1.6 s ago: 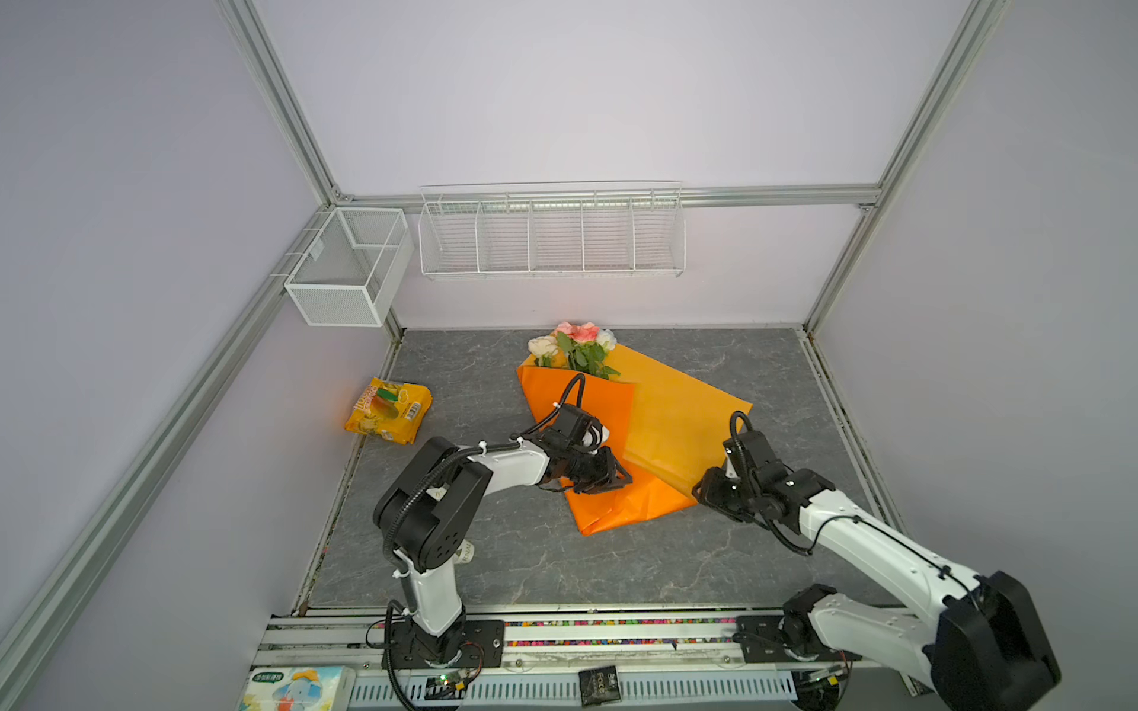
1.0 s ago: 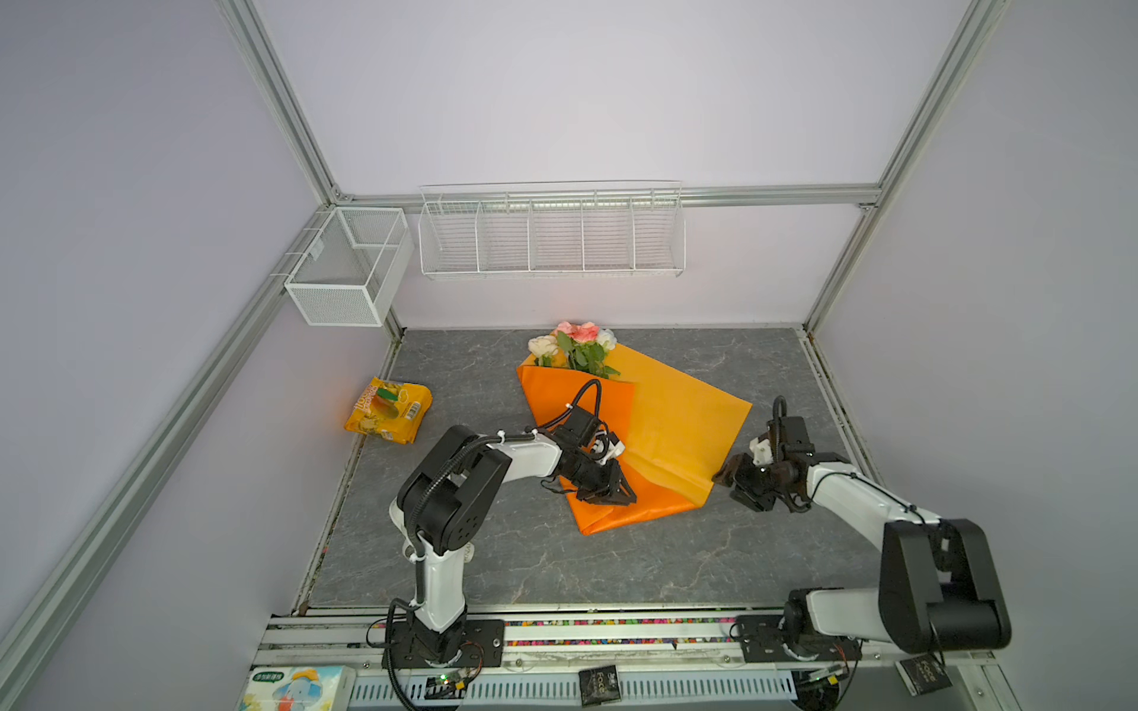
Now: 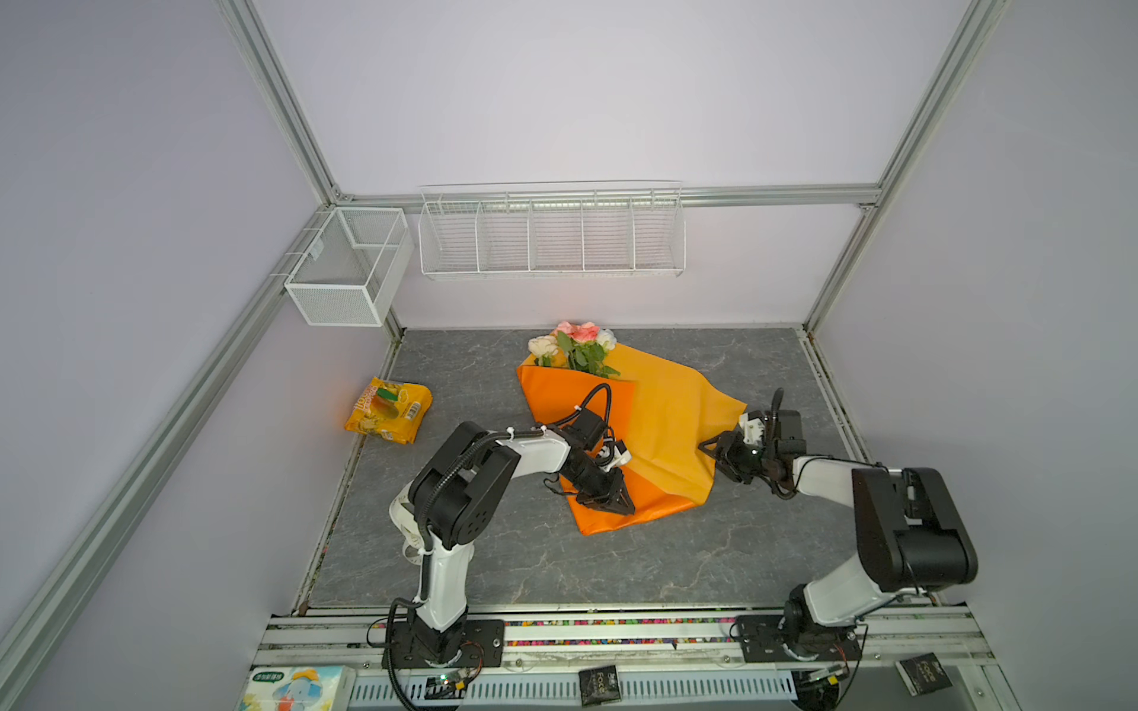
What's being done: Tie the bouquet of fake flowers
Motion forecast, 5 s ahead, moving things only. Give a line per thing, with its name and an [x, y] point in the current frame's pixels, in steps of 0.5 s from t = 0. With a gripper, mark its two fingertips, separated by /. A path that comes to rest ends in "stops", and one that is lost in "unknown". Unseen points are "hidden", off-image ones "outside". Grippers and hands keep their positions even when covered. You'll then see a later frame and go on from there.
flower bouquet in orange paper: [624, 425] [624, 424] [624, 422] [623, 421] [620, 418] [617, 416] [621, 418] [619, 418] [610, 416] [590, 418] [585, 418]
left gripper: [635, 508]/[628, 514] [635, 509]/[628, 514] [635, 510]/[628, 515] [635, 510]/[628, 515] [634, 508]/[627, 514] [633, 507]/[626, 512] [645, 505]/[640, 510] [640, 512]/[635, 517] [629, 482]/[624, 489] [578, 453]/[574, 462] [562, 423]/[546, 444]
right gripper: [699, 444]/[717, 464] [699, 435]/[713, 452] [699, 427]/[709, 440] [697, 418]/[704, 428] [689, 410]/[695, 419] [681, 402]/[686, 411] [685, 407]/[690, 416] [674, 411]/[679, 419] [660, 402]/[665, 411] [613, 402]/[617, 411] [574, 432]/[578, 441]

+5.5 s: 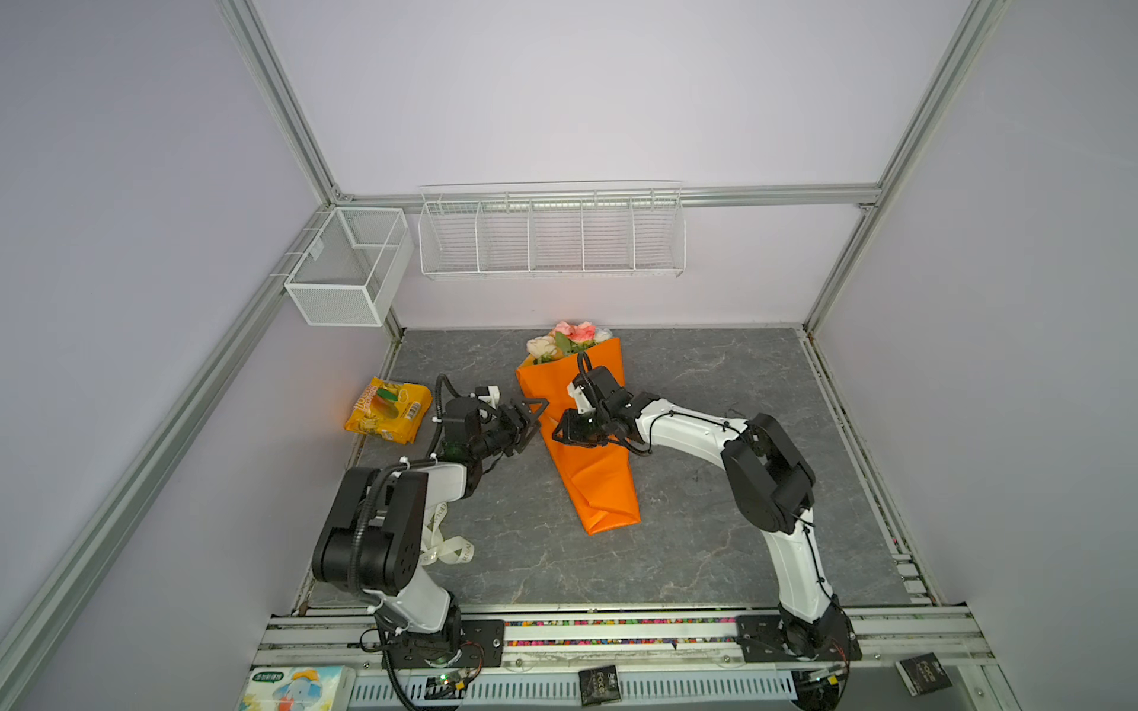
right gripper: [553, 434]/[558, 441] [550, 436]/[557, 444] [553, 435]/[565, 444] [590, 465]/[598, 472] [605, 507]/[612, 514] [609, 505]/[618, 512] [613, 520]/[622, 528] [618, 495]/[627, 503] [622, 513]/[631, 520] [627, 519]/[636, 528] [631, 498]/[639, 506]

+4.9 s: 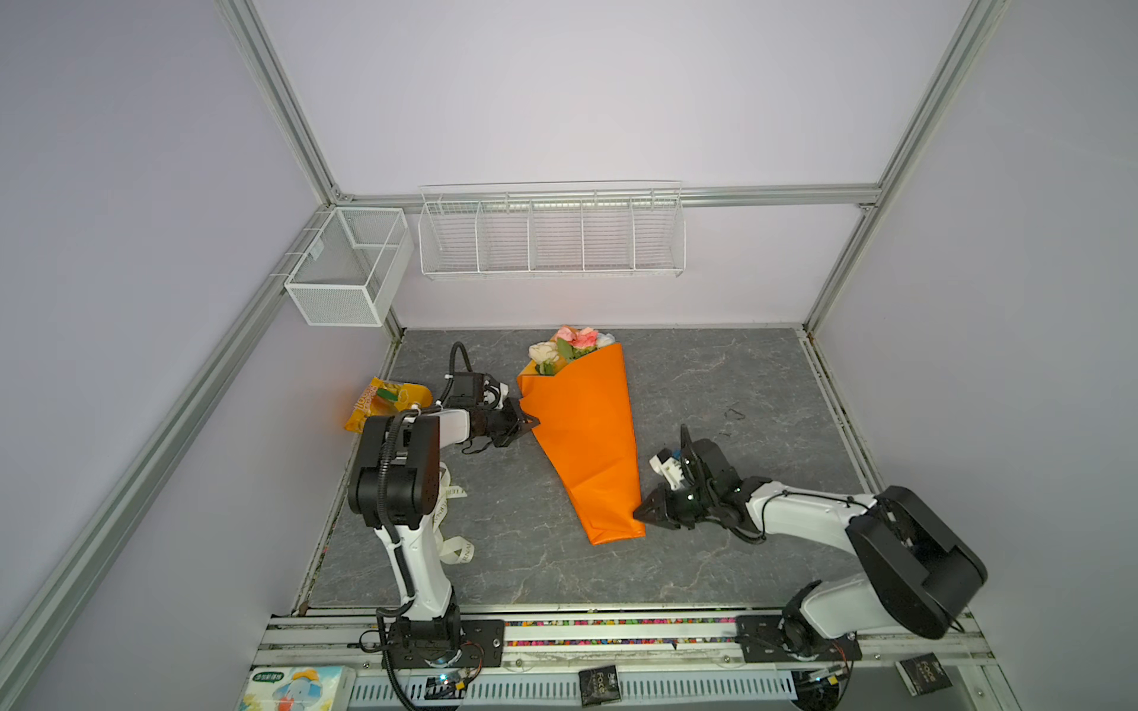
left gripper: [539, 418]/[537, 423] [539, 419]/[537, 425] [537, 423]/[533, 428] [539, 418]/[535, 423] [538, 419]/[534, 425] [537, 421]/[534, 426] [541, 426]/[538, 432] [562, 451]/[558, 458] [583, 476]/[578, 483] stops
right gripper: [633, 514]/[642, 521] [621, 435]/[628, 444] [622, 416]/[629, 425] [612, 382]/[619, 391] [607, 403]/[616, 411] [602, 423]/[613, 430] [580, 501]/[590, 506] [579, 508]/[589, 515] [578, 515]/[589, 523] [596, 520]/[606, 527] [613, 524]/[623, 531]

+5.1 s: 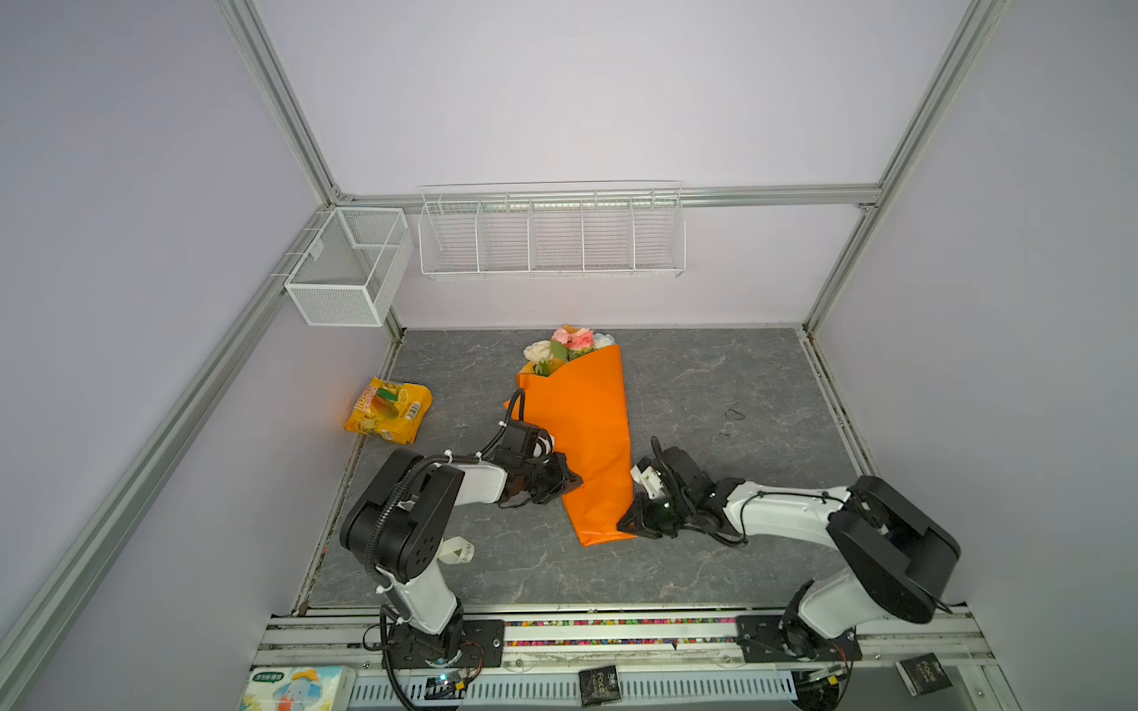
flower bouquet in orange paper: [580, 425] [580, 425] [581, 425] [581, 425] [583, 423] [595, 416] [621, 408] [652, 408] [679, 406] [690, 398] [690, 398]
left gripper: [581, 478]/[576, 485] [576, 461]/[570, 470] [570, 444]/[564, 454] [561, 437]/[550, 451] [555, 439]/[543, 454] [570, 431]/[565, 438] [594, 423]/[589, 430] [625, 422]/[620, 429] [653, 416]/[647, 423] [633, 417]/[626, 426] [558, 446]/[548, 459]
right gripper: [617, 524]/[626, 531] [620, 505]/[629, 513] [622, 486]/[631, 495] [625, 461]/[634, 470] [623, 434]/[633, 443] [629, 425]/[638, 432] [656, 425]/[664, 432] [691, 432]/[698, 440] [719, 432]/[727, 440] [710, 430]/[719, 439] [663, 443]/[678, 456]

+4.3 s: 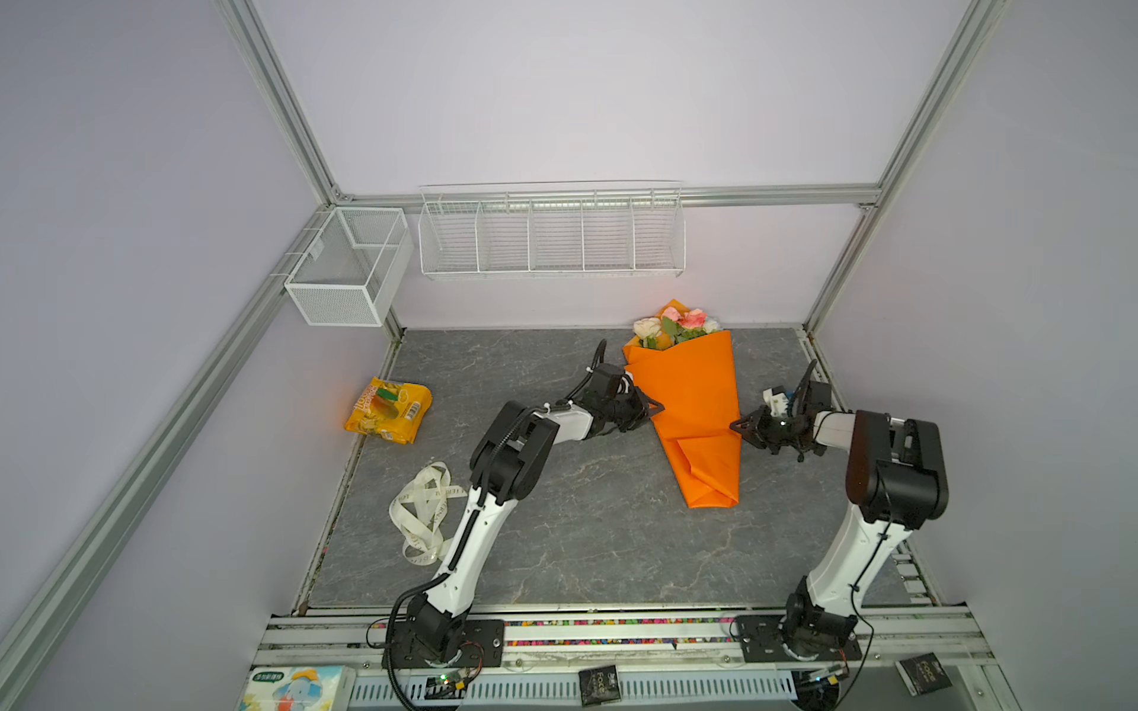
cream printed ribbon: [427, 515] [427, 515] [427, 515] [428, 513] [432, 508] [519, 498] [568, 497] [565, 496] [579, 491] [649, 469] [690, 482]
left gripper: [663, 405]/[658, 412] [588, 435]/[579, 446] [513, 464]/[501, 479] [465, 484]/[446, 506] [459, 489]/[429, 523] [530, 485]/[510, 508] [567, 479]/[560, 490] [523, 482]/[516, 494] [529, 477]/[522, 490] [549, 453]/[542, 467] [614, 470]/[607, 482]
right gripper: [729, 425]/[736, 432] [682, 438]/[694, 449] [635, 451]/[653, 466] [605, 458]/[627, 476] [603, 457]/[624, 476] [635, 450]/[653, 471] [620, 461]/[638, 479] [576, 464]/[585, 480] [595, 450]/[603, 463] [688, 407]/[693, 414] [755, 389]/[760, 396]

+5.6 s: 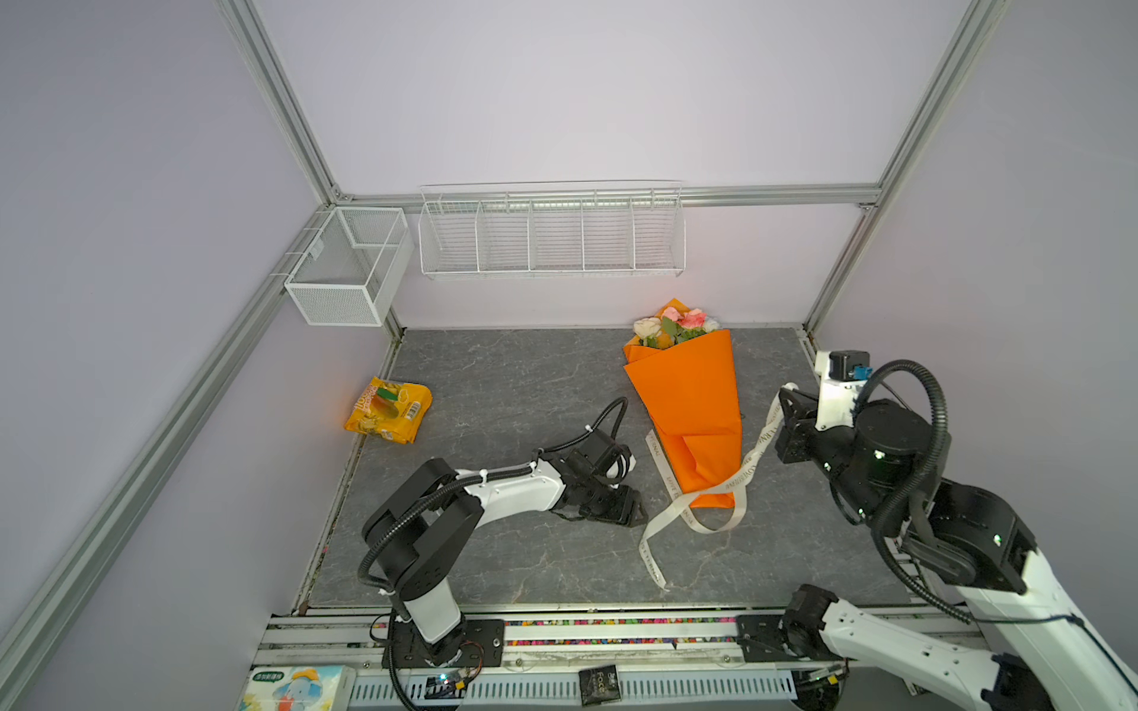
cream printed ribbon: [706, 491] [743, 481] [780, 472] [796, 465] [731, 470] [666, 476] [645, 478] [651, 478] [651, 477] [645, 470] [639, 502]
left gripper: [645, 514]/[640, 524] [665, 495]/[658, 505] [684, 476]/[676, 485] [679, 461]/[670, 470] [581, 463]/[573, 473] [482, 465]/[476, 475] [443, 467]/[437, 479] [444, 469]/[439, 481] [443, 467]/[437, 479] [426, 463]/[419, 473] [406, 469]/[399, 480]
right gripper: [781, 389]/[786, 396] [850, 390]/[856, 396] [920, 391]/[927, 395] [958, 396]/[964, 401] [865, 423]/[870, 432] [772, 450]/[776, 462] [779, 475]/[786, 508] [824, 485]/[831, 538] [832, 473]/[838, 522] [859, 450]/[870, 479] [887, 471]/[890, 490]

